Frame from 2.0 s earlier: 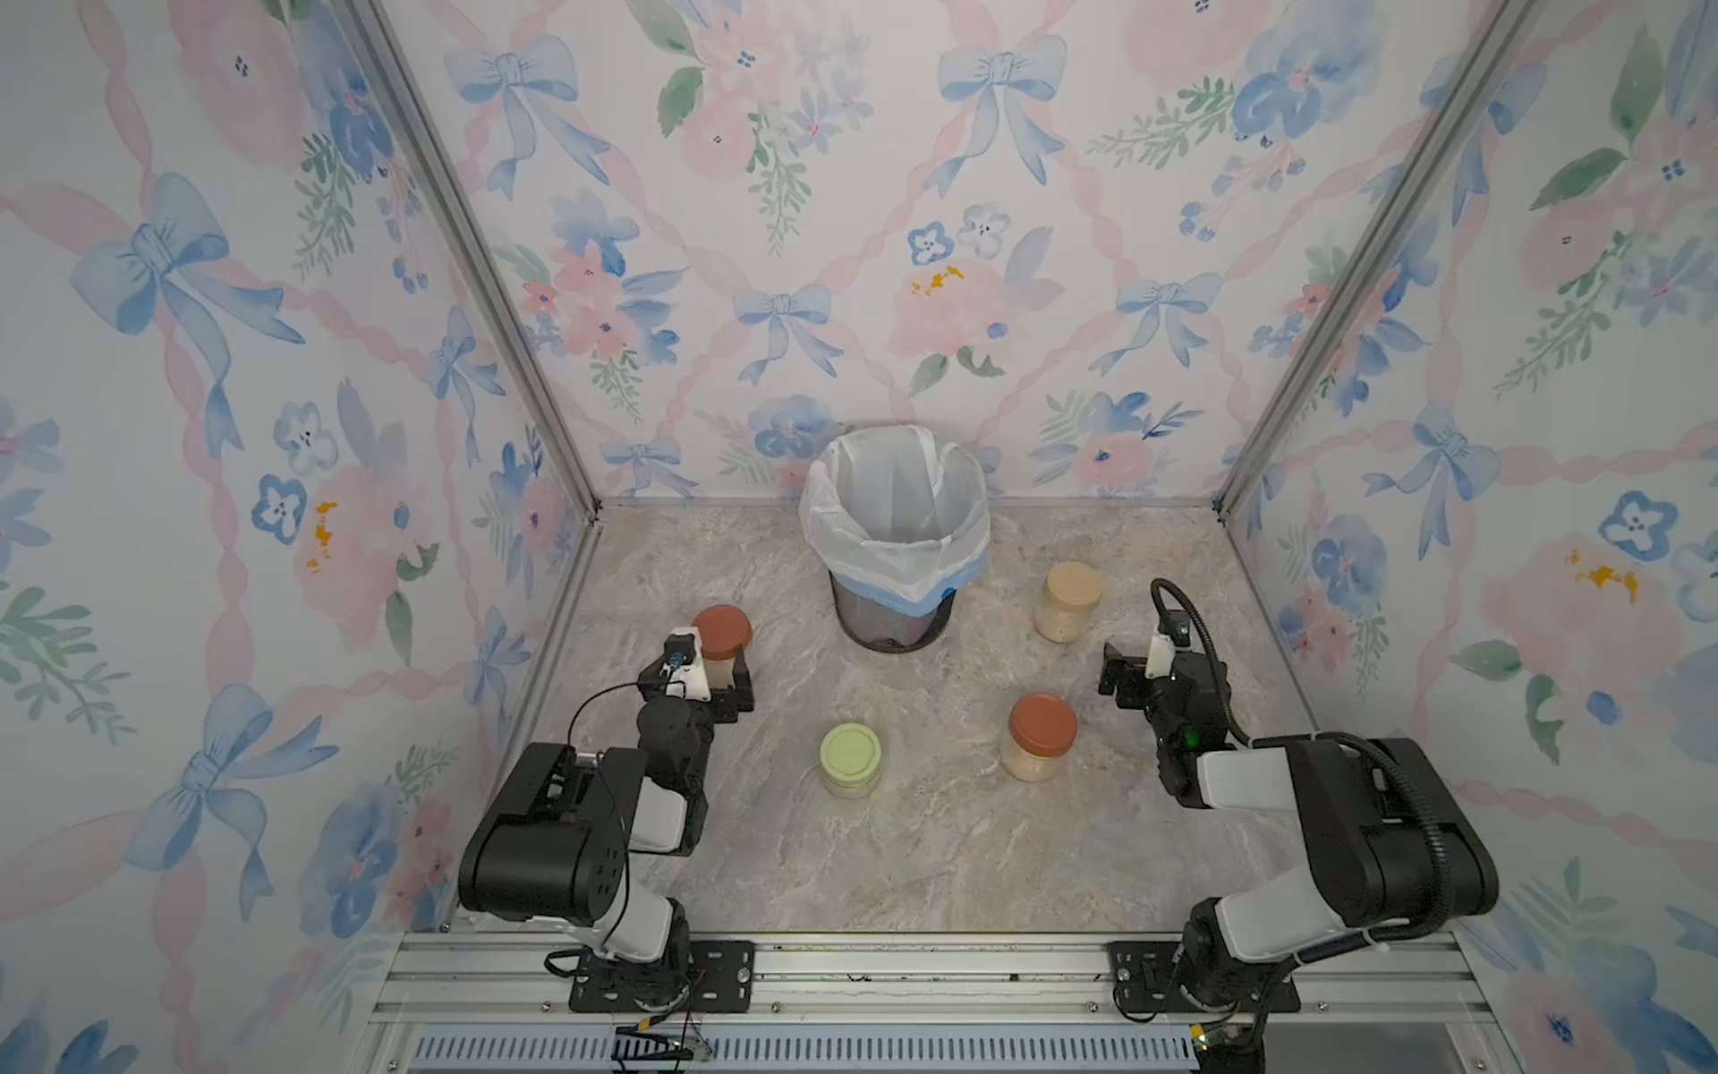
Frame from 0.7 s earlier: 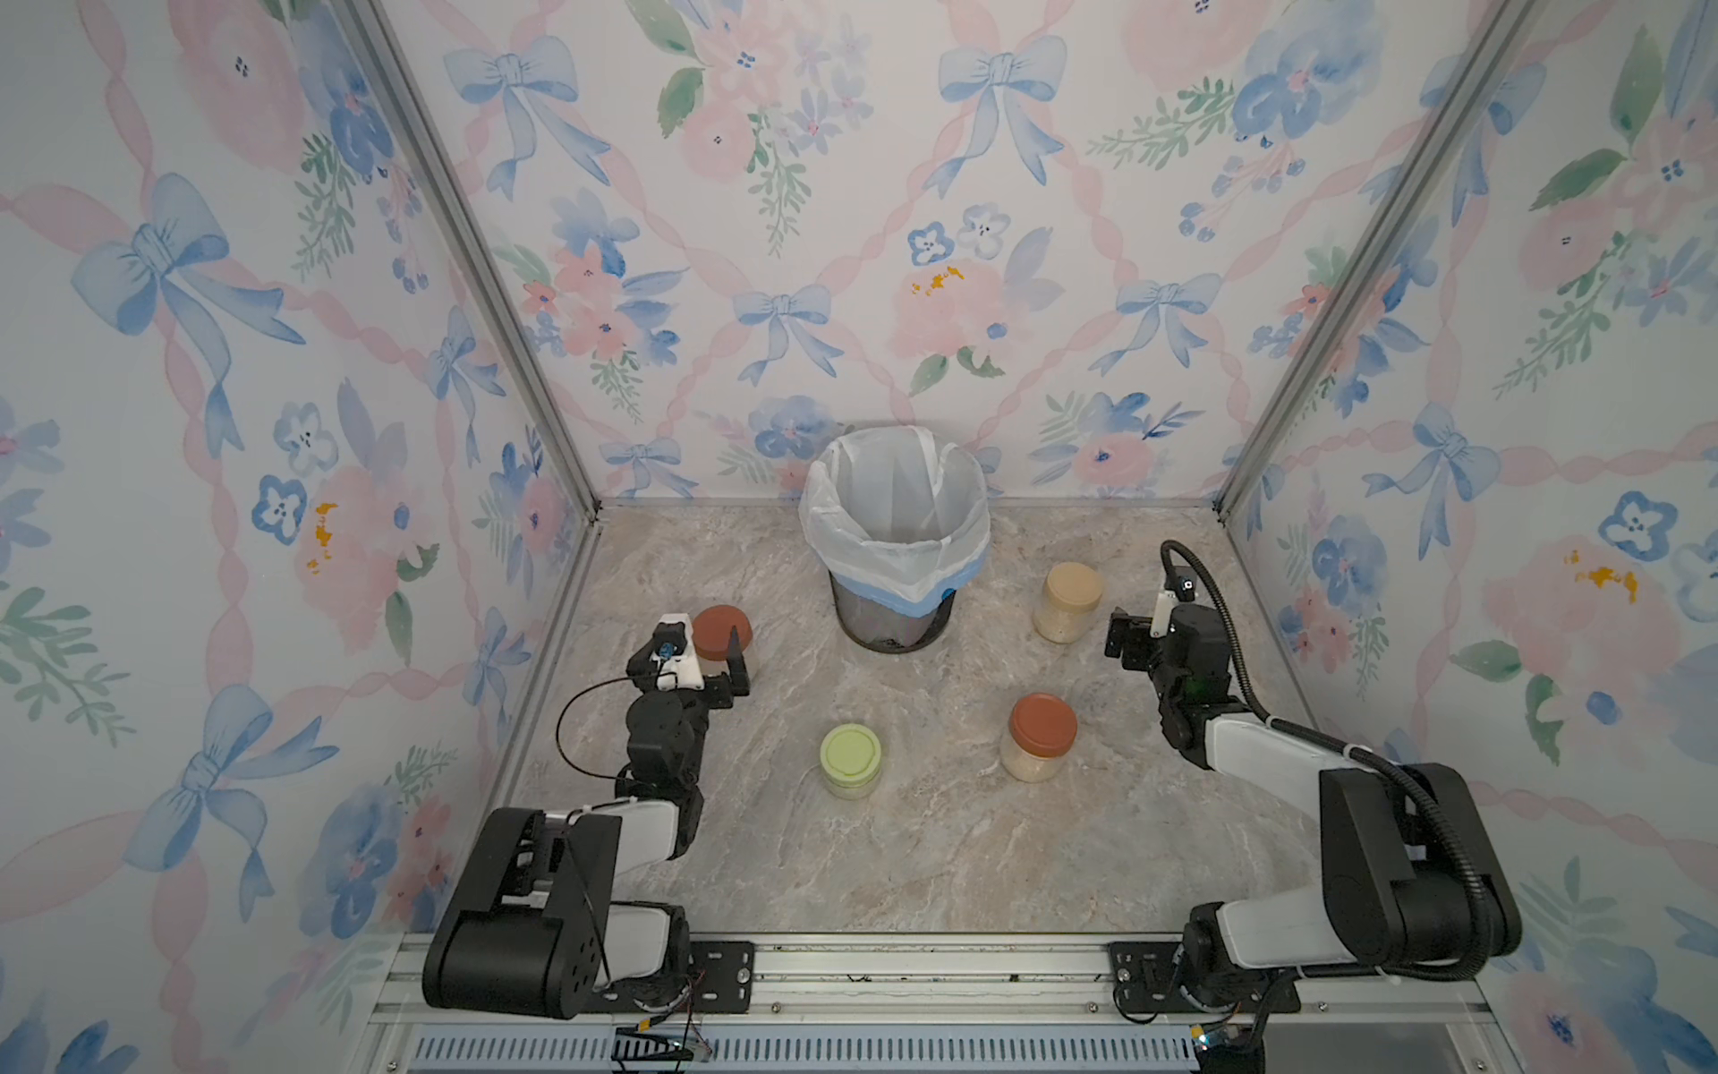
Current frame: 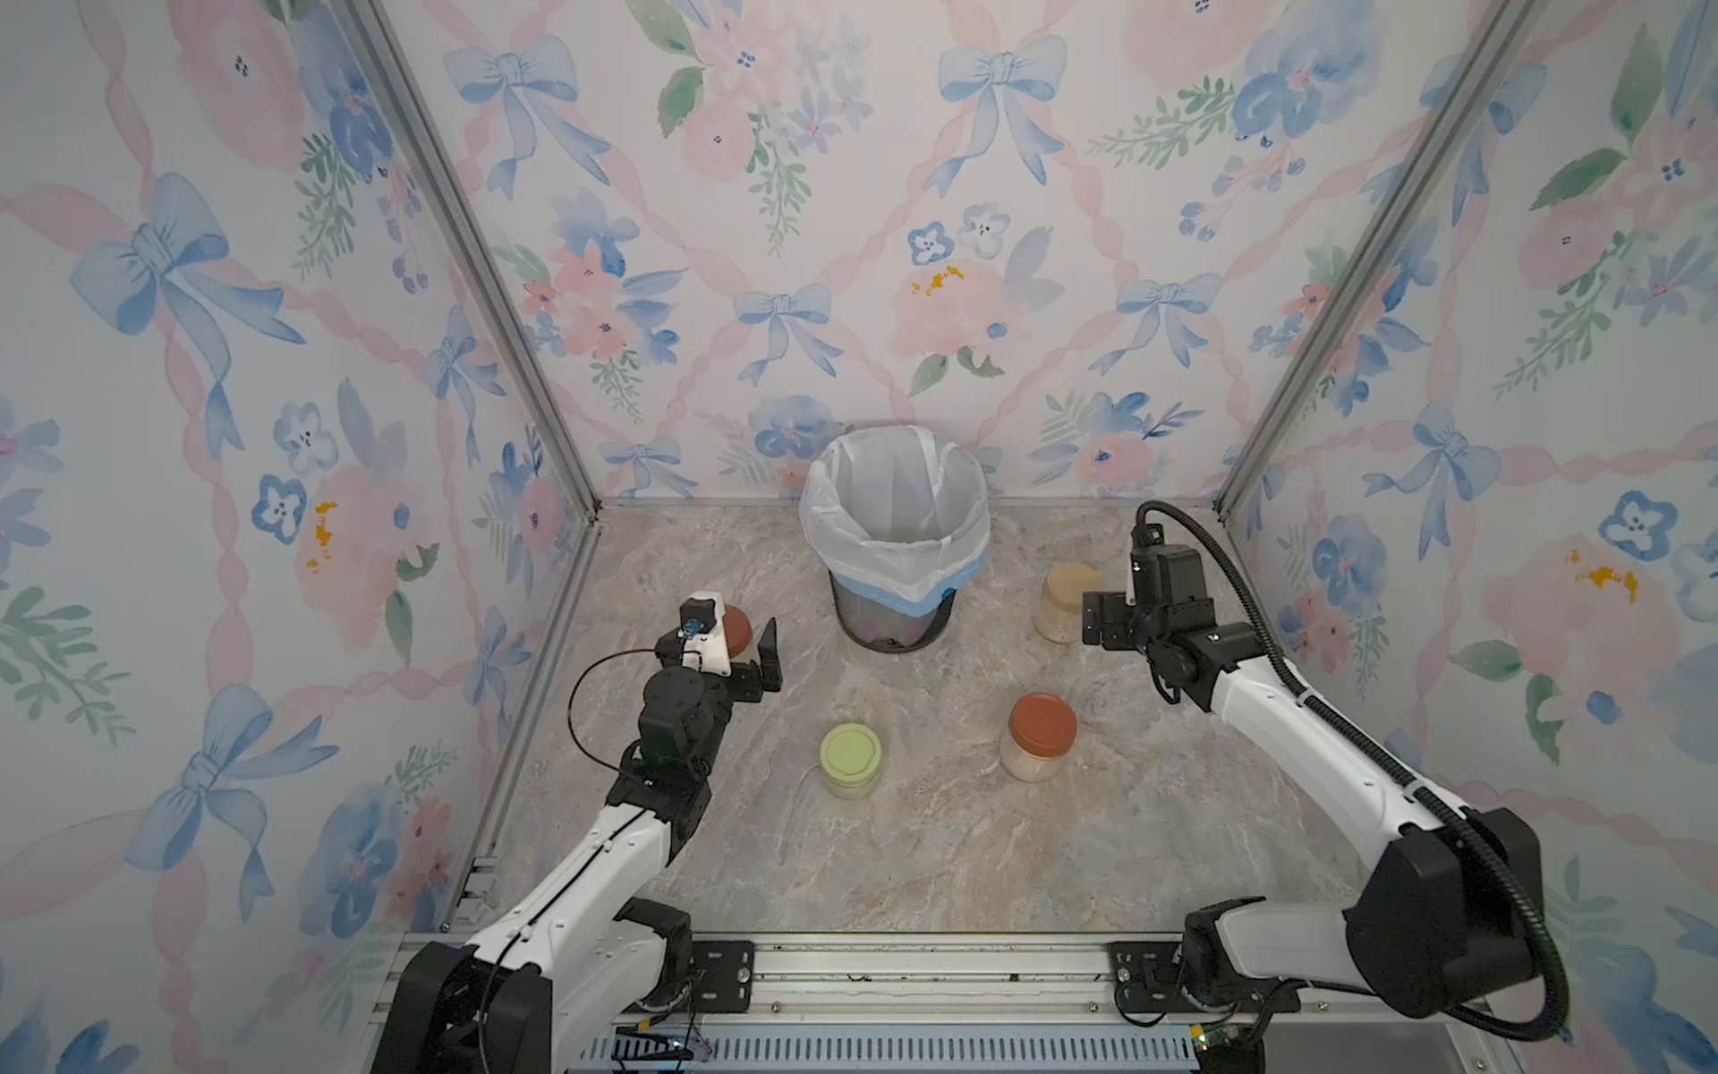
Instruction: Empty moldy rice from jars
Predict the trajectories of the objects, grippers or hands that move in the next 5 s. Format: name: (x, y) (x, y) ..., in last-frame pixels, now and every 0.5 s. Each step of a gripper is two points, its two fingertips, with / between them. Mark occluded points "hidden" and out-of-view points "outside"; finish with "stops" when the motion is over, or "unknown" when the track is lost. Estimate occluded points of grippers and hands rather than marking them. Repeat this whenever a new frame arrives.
robot's left gripper: (702, 617)/(774, 623) (760, 624)/(831, 643) (841, 676)/(905, 716) (869, 679)/(931, 726) (869, 680)/(930, 730) (853, 653)/(920, 694) (854, 652)/(920, 694) (858, 651)/(922, 694) (875, 652)/(932, 703) (891, 676)/(938, 740) (921, 694)/(955, 769)
robot's right gripper: (1090, 608)/(1162, 607) (1066, 656)/(1141, 650) (1046, 672)/(1123, 672) (1021, 696)/(1097, 695) (1002, 715)/(1074, 714) (995, 729)/(1065, 727) (997, 734)/(1061, 736) (995, 734)/(1056, 736) (998, 719)/(1061, 716) (986, 714)/(1046, 710) (970, 721)/(1023, 718)

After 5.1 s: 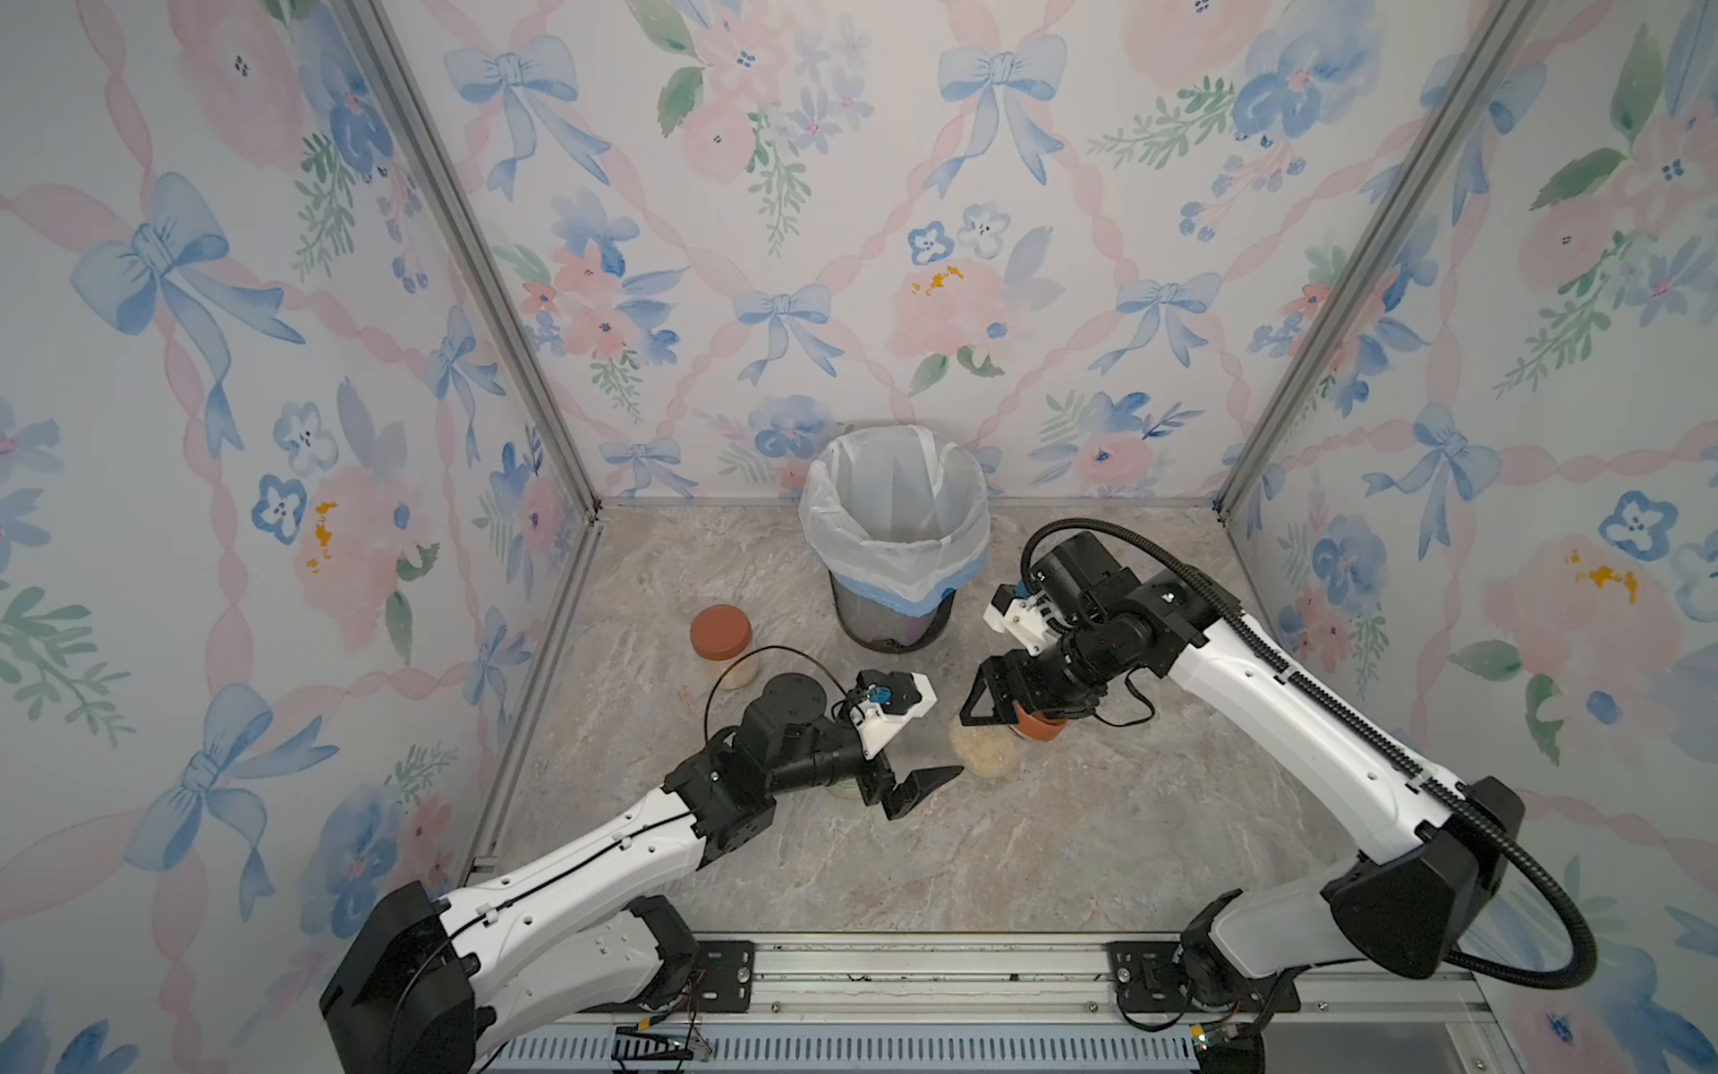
glass jar of rice: (1001, 733) (976, 726) (961, 722) (957, 718) (947, 707) (924, 676) (912, 650) (908, 635) stops
red-brown jar lid: (1039, 712) (1015, 706) (1000, 703) (994, 699) (984, 688) (956, 653) (935, 625) (926, 605) (927, 594) stops
robot's left gripper: (926, 694)/(960, 770) (949, 684)/(979, 760) (954, 683)/(981, 751) (951, 681)/(978, 747) (936, 669)/(966, 732) (921, 655)/(956, 712) (899, 634)/(941, 683) (898, 619)/(943, 662) stops
robot's right gripper: (966, 718)/(1018, 715) (937, 711)/(982, 706) (922, 706)/(966, 703) (921, 706)/(965, 702) (917, 693)/(965, 689) (926, 685)/(973, 680) (935, 674)/(981, 669) (929, 618)/(986, 621) (922, 581)/(979, 593) (901, 584)/(959, 595) (900, 582)/(948, 589)

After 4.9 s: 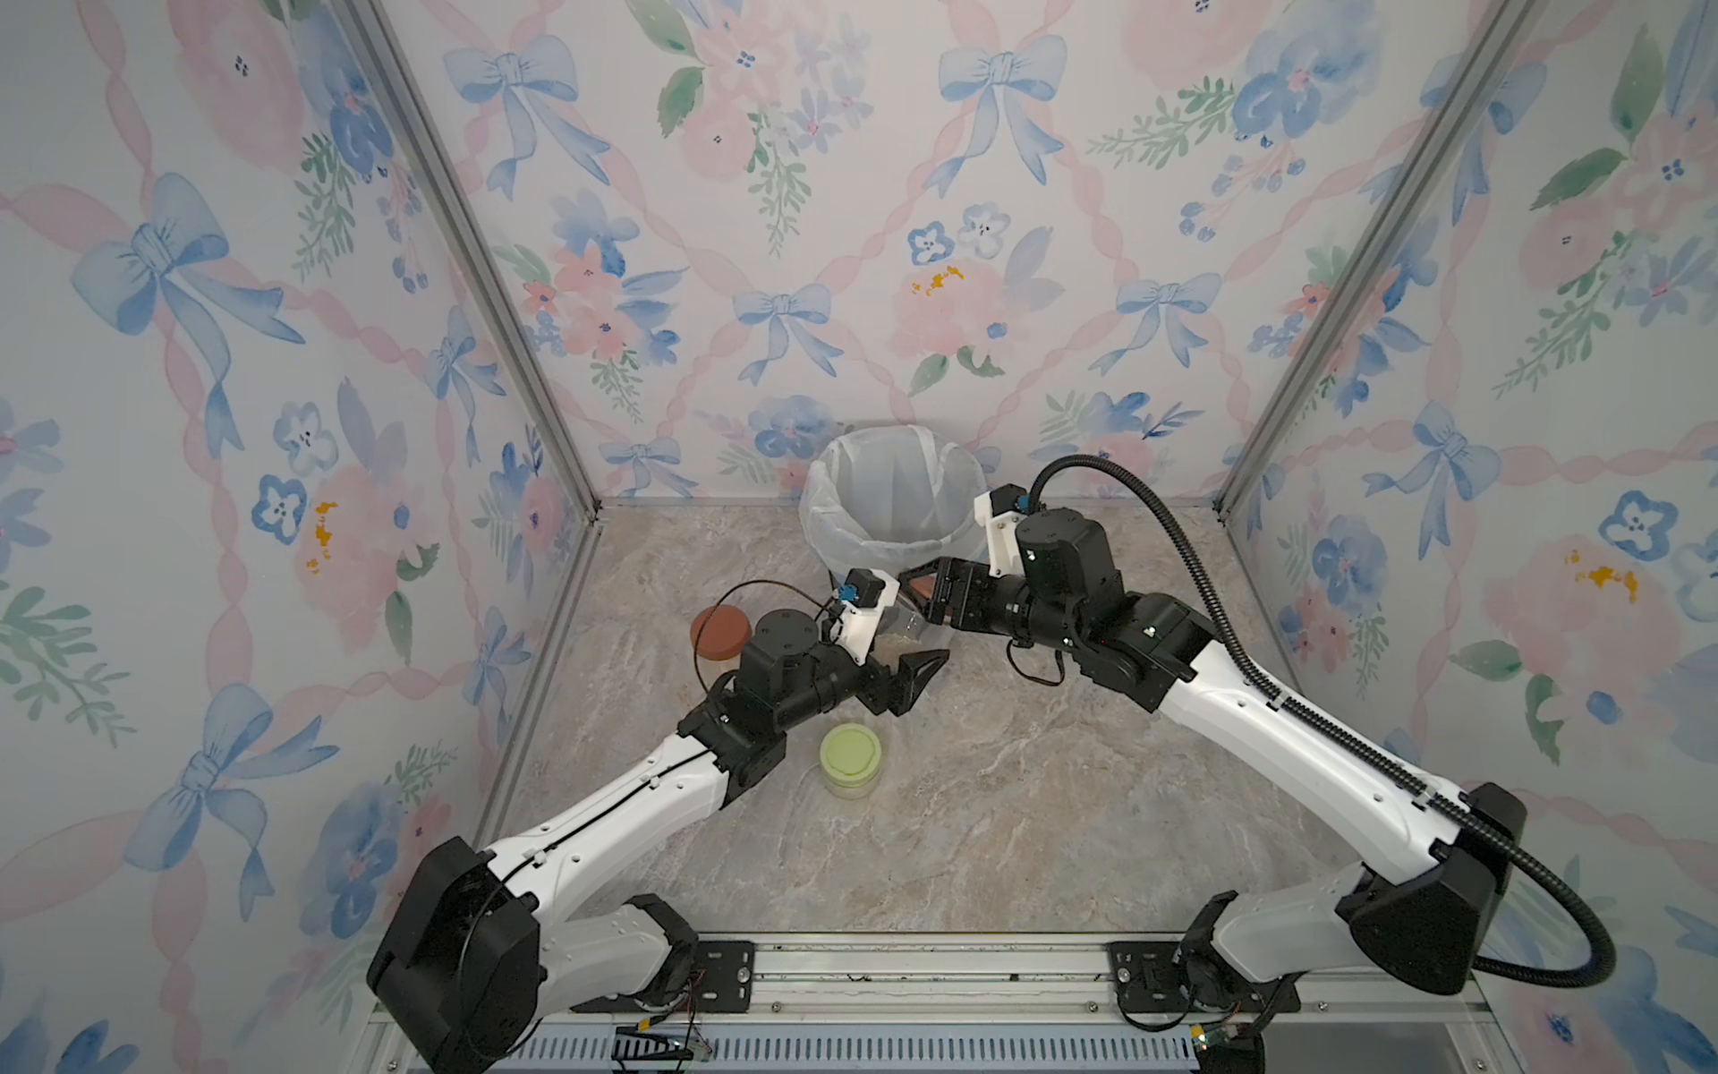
red-brown jar lid: (926, 585) (932, 585) (941, 571) (976, 550) (1040, 554) (1072, 597) (1100, 626) (1125, 643) (1145, 651) (1145, 665) (1144, 679)
robot's right gripper: (900, 582)/(949, 590) (901, 581)/(947, 584) (914, 569)/(950, 565) (950, 534)/(989, 531) (1022, 541)/(1067, 544) (1053, 595)/(1105, 601) (1077, 624)/(1133, 634) (1105, 645)/(1161, 660) (1130, 654)/(1183, 674) (1118, 655)/(1169, 676) (1117, 670)/(1179, 695)

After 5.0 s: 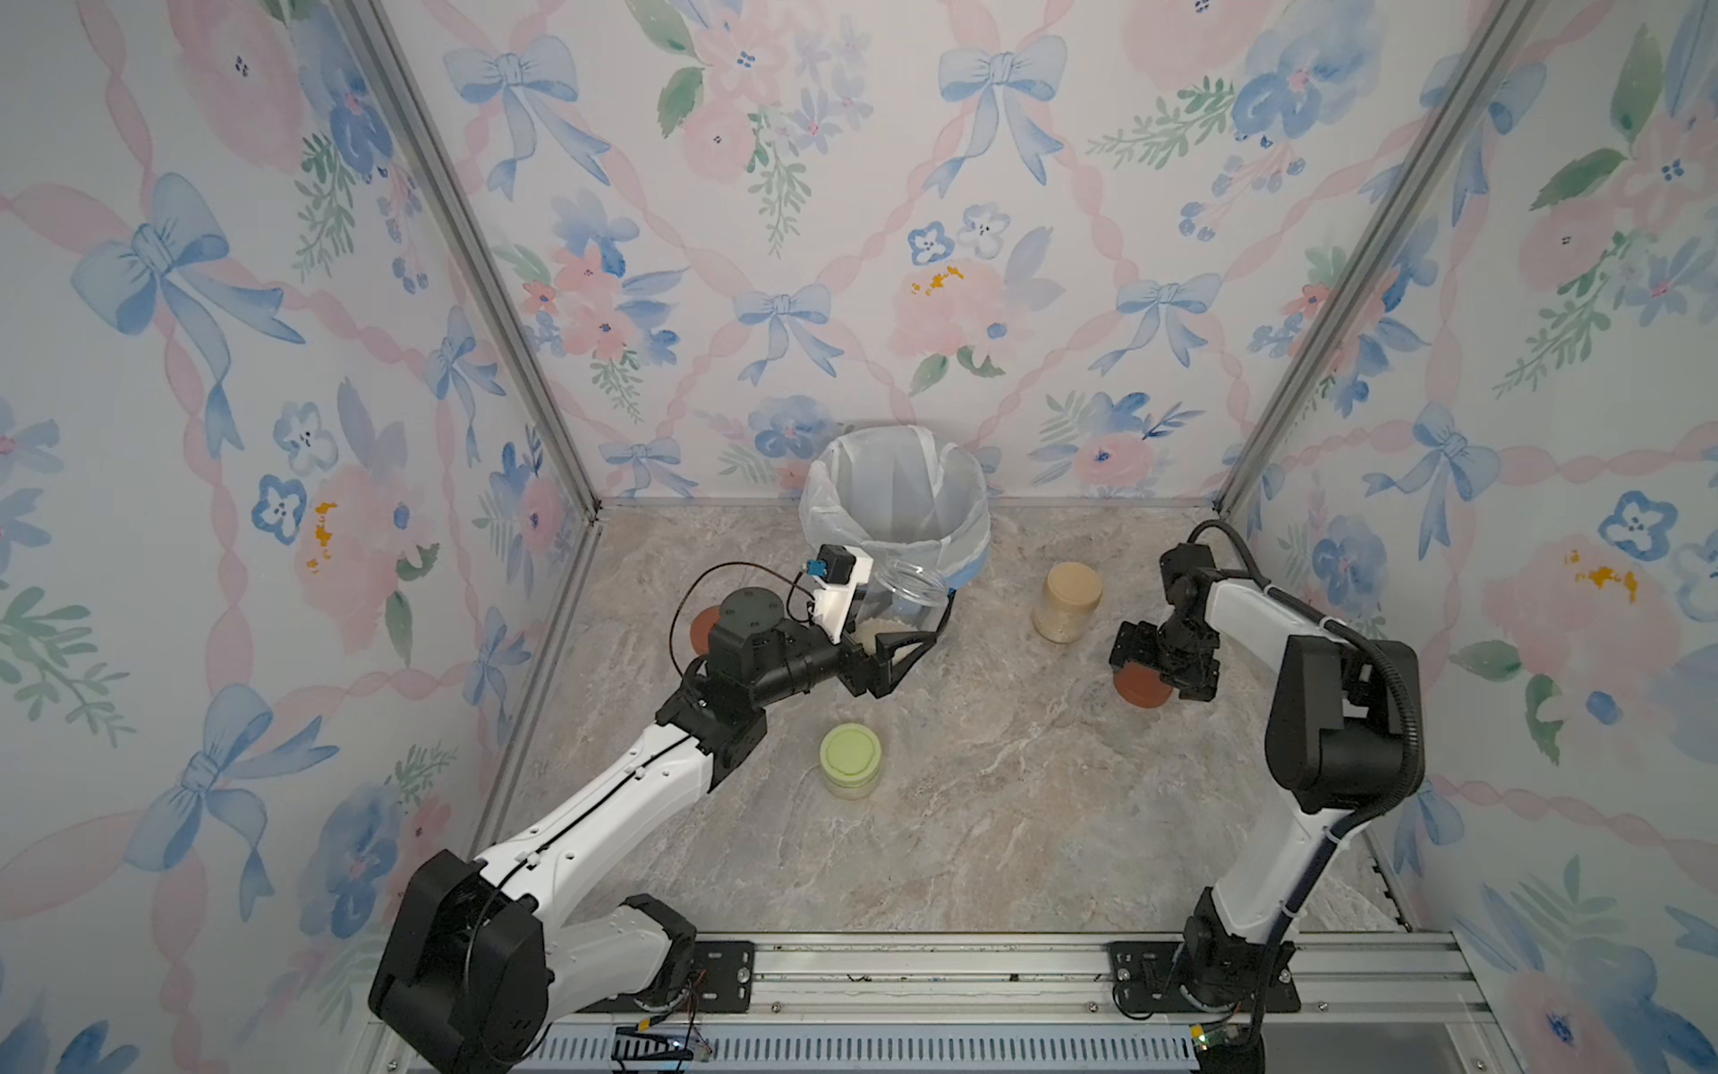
glass jar of rice: (899, 607) (902, 599) (905, 585) (902, 566) (900, 547) (903, 536) (907, 531) (907, 527) (905, 518) (895, 499) (883, 478)
robot's left gripper: (892, 599)/(931, 635) (894, 591)/(933, 629) (895, 578)/(935, 617) (898, 555)/(941, 592) (901, 537)/(946, 567) (905, 534)/(951, 560) (910, 526)/(956, 551) (916, 520)/(960, 546) (909, 505)/(961, 536) (885, 481)/(942, 514) (861, 462)/(920, 493)
robot's right gripper: (1117, 670)/(1179, 695) (1120, 630)/(1189, 653) (1080, 559)/(1148, 582) (1026, 515)/(1082, 542) (975, 495)/(1023, 516) (916, 504)/(967, 517) (885, 510)/(942, 519) (885, 508)/(938, 516) (883, 492)/(935, 505) (877, 455)/(920, 488) (869, 429)/(899, 477)

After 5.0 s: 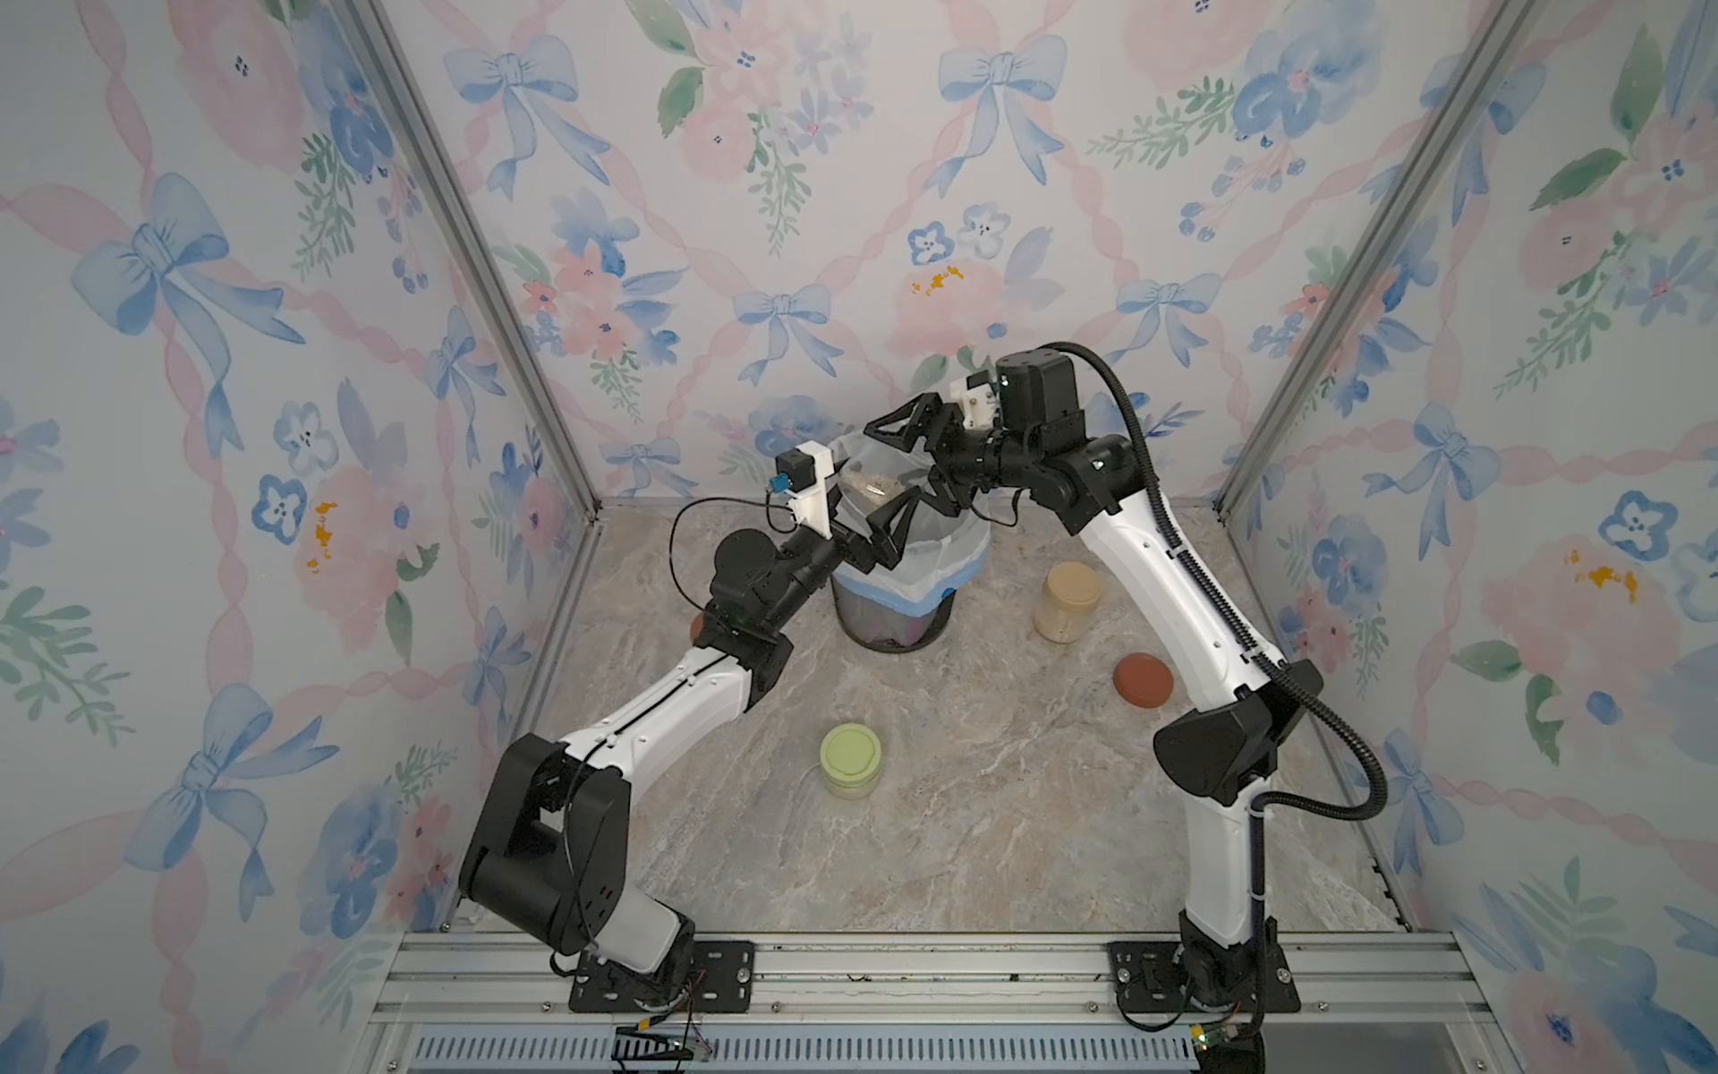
robot's left gripper: (861, 462)/(920, 493) (854, 453)/(907, 482) (854, 455)/(910, 478) (859, 451)/(911, 469) (870, 449)/(922, 466) (882, 444)/(937, 466) (885, 454)/(939, 477) (880, 447)/(934, 471) (854, 428)/(918, 455) stops

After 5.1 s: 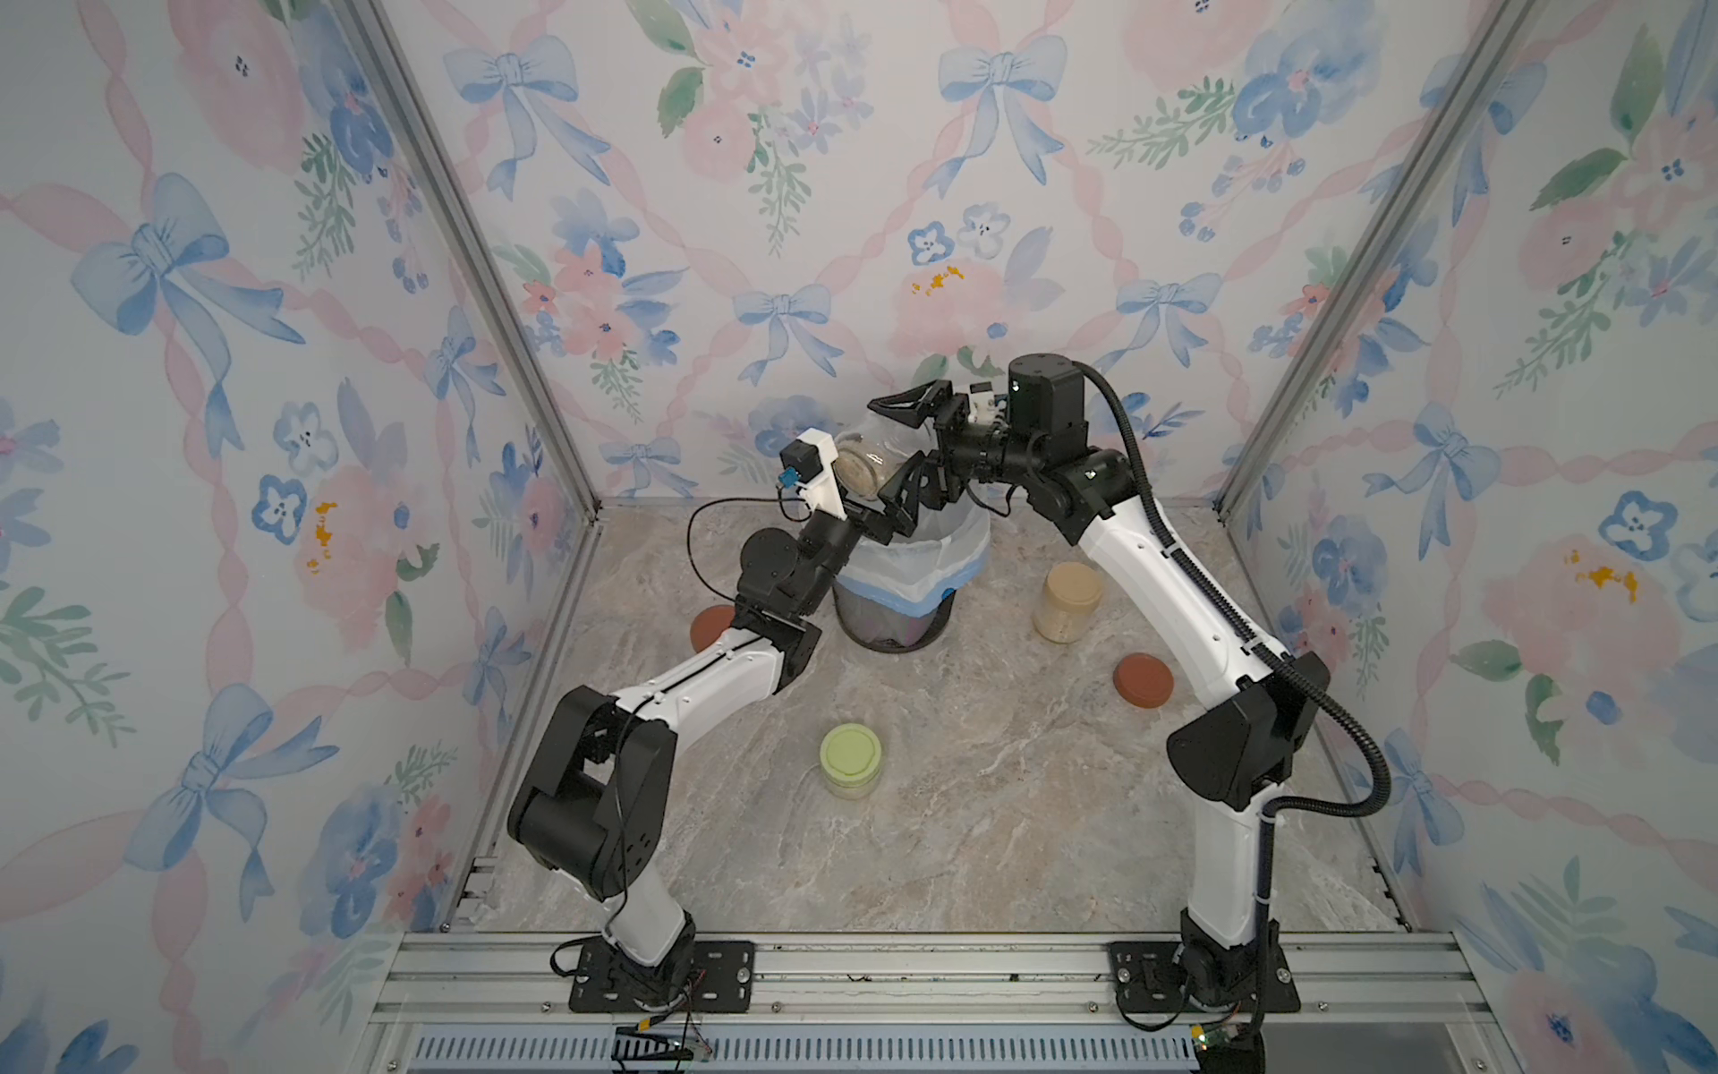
robot's left gripper: (862, 434)/(925, 457) (864, 433)/(921, 452) (868, 437)/(924, 457) (861, 439)/(916, 458) (860, 431)/(918, 451) (845, 439)/(905, 458) (851, 411)/(912, 425) (871, 480)/(925, 476) (875, 488)/(928, 480) (864, 453)/(921, 450) (862, 448)/(920, 447)
robot's right gripper: (869, 408)/(882, 468) (869, 407)/(881, 467) (873, 410)/(888, 476) (903, 407)/(916, 472) (938, 412)/(957, 471) (968, 418)/(997, 469) (972, 421)/(1004, 470) (971, 444)/(1002, 491) (969, 427)/(1010, 470) (940, 498)/(997, 526) (956, 514)/(1001, 531)

